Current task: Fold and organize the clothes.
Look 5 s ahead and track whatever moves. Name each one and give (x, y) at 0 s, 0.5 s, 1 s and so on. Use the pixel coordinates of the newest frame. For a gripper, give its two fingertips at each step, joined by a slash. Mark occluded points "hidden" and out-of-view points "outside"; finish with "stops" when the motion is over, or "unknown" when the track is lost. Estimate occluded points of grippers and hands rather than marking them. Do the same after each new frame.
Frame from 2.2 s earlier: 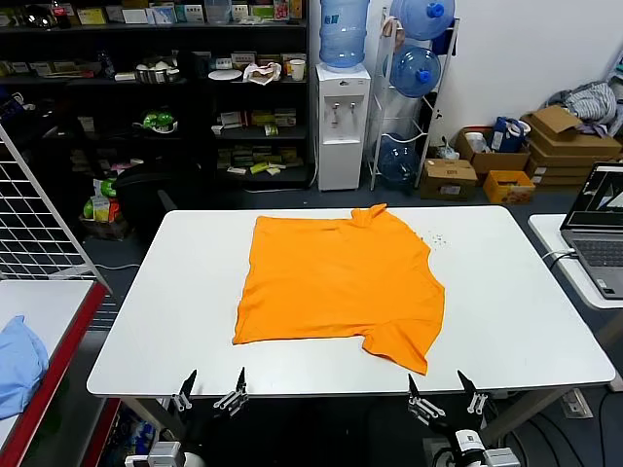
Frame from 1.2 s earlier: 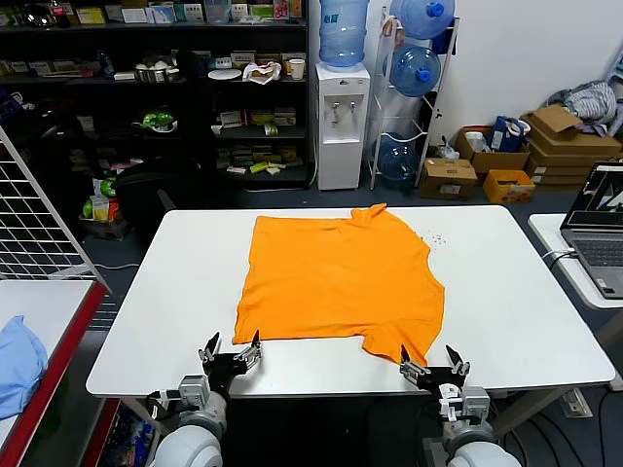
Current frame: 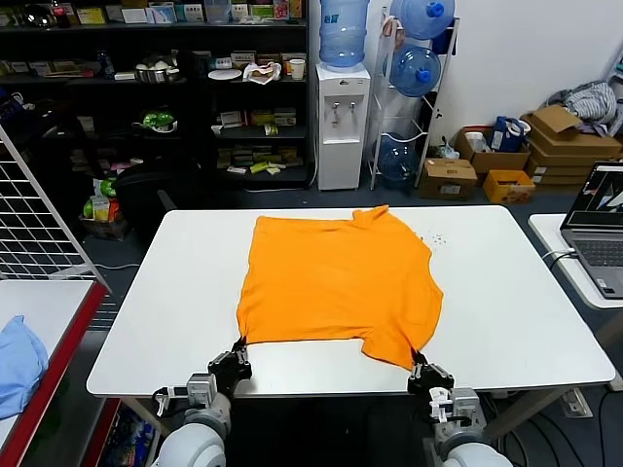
orange T-shirt: (341, 283) (346, 302) (349, 306) (349, 298) (348, 289) (348, 284) stops
robot's left gripper: (245, 338)/(247, 338) (241, 352)/(243, 352) (250, 352)/(252, 352) (250, 315)/(252, 315) (247, 298)/(249, 298) (244, 293)/(251, 293) (234, 313)/(262, 312) (236, 327)/(272, 325) (234, 324)/(270, 322) (238, 324)/(267, 323) (250, 324)/(257, 323)
robot's right gripper: (417, 342)/(414, 343) (434, 361)/(430, 361) (435, 333)/(432, 333) (434, 292)/(431, 292) (423, 279)/(420, 279) (422, 276)/(407, 275) (445, 285)/(408, 285) (459, 306)/(421, 304) (458, 313)/(421, 310) (449, 315)/(425, 313) (440, 313)/(437, 313)

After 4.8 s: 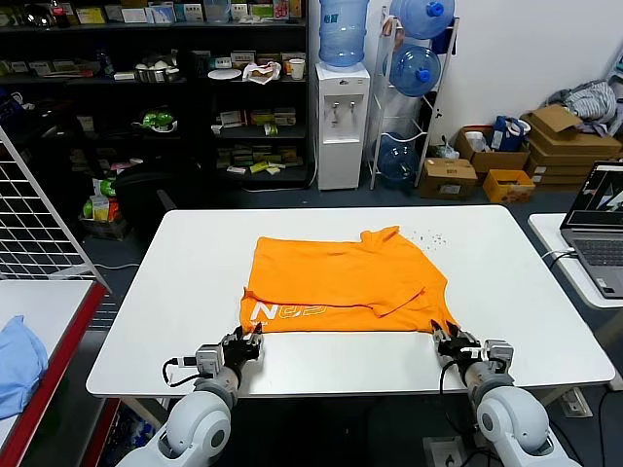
orange T-shirt: (348, 284) (348, 284) (348, 300) (349, 316) (350, 325) stops
robot's left gripper: (246, 324)/(262, 323) (250, 323)/(252, 323) (238, 328)/(241, 328) (239, 362)/(242, 362) (228, 367)/(245, 366) (220, 309)/(256, 307) (233, 267)/(265, 264) (235, 260)/(266, 259) (237, 265)/(266, 266) (250, 268)/(261, 269) (253, 267)/(255, 267)
robot's right gripper: (443, 314)/(432, 313) (442, 310)/(439, 310) (451, 327)/(447, 327) (465, 359)/(461, 358) (478, 337)/(451, 334) (472, 269)/(433, 265) (441, 250)/(408, 244) (413, 249)/(381, 243) (404, 254)/(374, 249) (391, 254)/(379, 252) (393, 250)/(390, 250)

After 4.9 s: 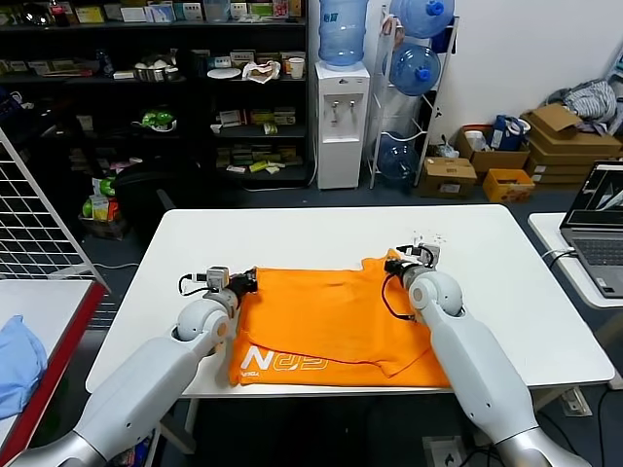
orange T-shirt: (350, 325) (349, 329) (348, 335) (347, 343) (347, 346) (347, 347) (347, 347) (349, 347) (306, 345) (263, 343) (221, 341)
robot's left gripper: (255, 268)/(257, 268) (249, 264)/(251, 264) (256, 285)/(258, 285) (253, 308)/(256, 308) (239, 322)/(258, 324) (232, 332)/(267, 335) (234, 334)/(268, 336) (249, 337)/(261, 338) (250, 336)/(253, 337) (198, 323)/(200, 324) (121, 310)/(124, 310)
robot's right gripper: (390, 250)/(388, 250) (409, 259)/(407, 258) (423, 280)/(420, 279) (428, 307)/(425, 306) (446, 319)/(420, 317) (455, 329)/(415, 326) (457, 330)/(417, 326) (457, 332)/(418, 327) (454, 327)/(415, 322) (444, 305)/(405, 305) (442, 292)/(403, 293)

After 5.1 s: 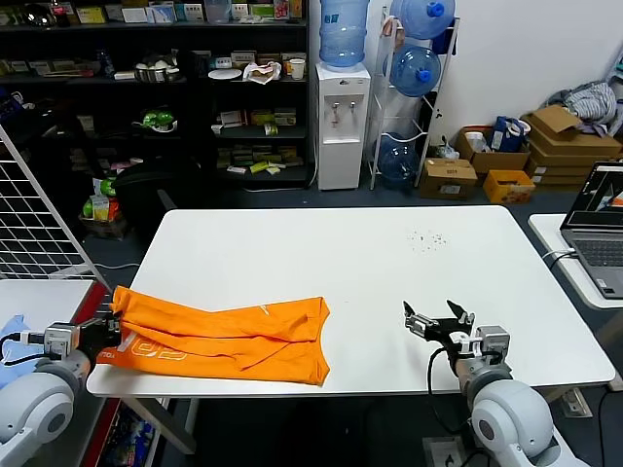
orange T-shirt: (218, 340) (248, 343) (263, 343) (267, 342) stops
robot's left gripper: (120, 307)/(123, 307) (212, 333)/(215, 333) (264, 318)/(267, 317) (287, 316)/(290, 315) (292, 307)/(298, 305) (244, 309)/(271, 302) (203, 324)/(236, 321) (200, 331)/(230, 329) (203, 331)/(230, 330) (214, 335)/(224, 335) (222, 336)/(224, 336)
robot's right gripper: (447, 295)/(408, 295) (463, 312)/(423, 309) (463, 314)/(423, 310) (460, 315)/(421, 310) (456, 312)/(416, 308) (459, 309)/(419, 305) (459, 310)/(419, 306) (459, 313)/(419, 309) stops

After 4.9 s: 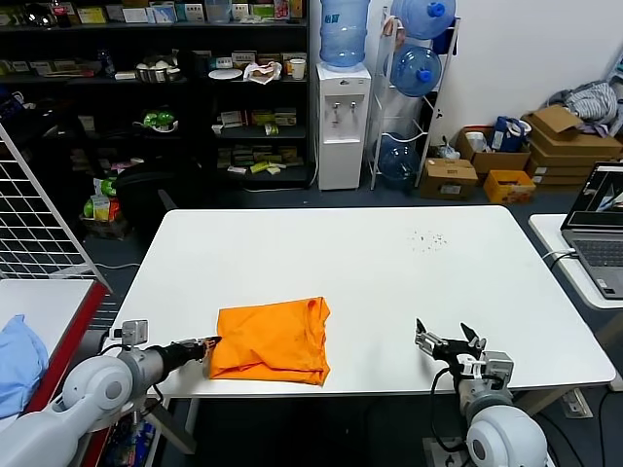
orange T-shirt: (270, 341) (271, 341) (252, 340) (208, 335) (170, 325) (143, 318) (170, 321) (253, 313) (318, 307) (350, 308) (356, 310)
robot's left gripper: (221, 337)/(222, 337) (220, 329)/(221, 329) (201, 320)/(203, 320) (161, 309)/(163, 309) (118, 291)/(121, 291) (95, 283)/(98, 283) (160, 291)/(162, 291) (288, 291)/(290, 290) (371, 288)/(373, 288) (408, 289)/(412, 288) (367, 261)/(389, 256)
robot's right gripper: (459, 316)/(419, 311) (459, 315)/(419, 310) (455, 308)/(416, 304) (451, 298)/(412, 295) (448, 294)/(410, 292) (447, 296)/(409, 293) (456, 300)/(417, 297) (482, 315)/(439, 308) (508, 313)/(462, 304) (528, 300)/(478, 291) (506, 278)/(458, 276)

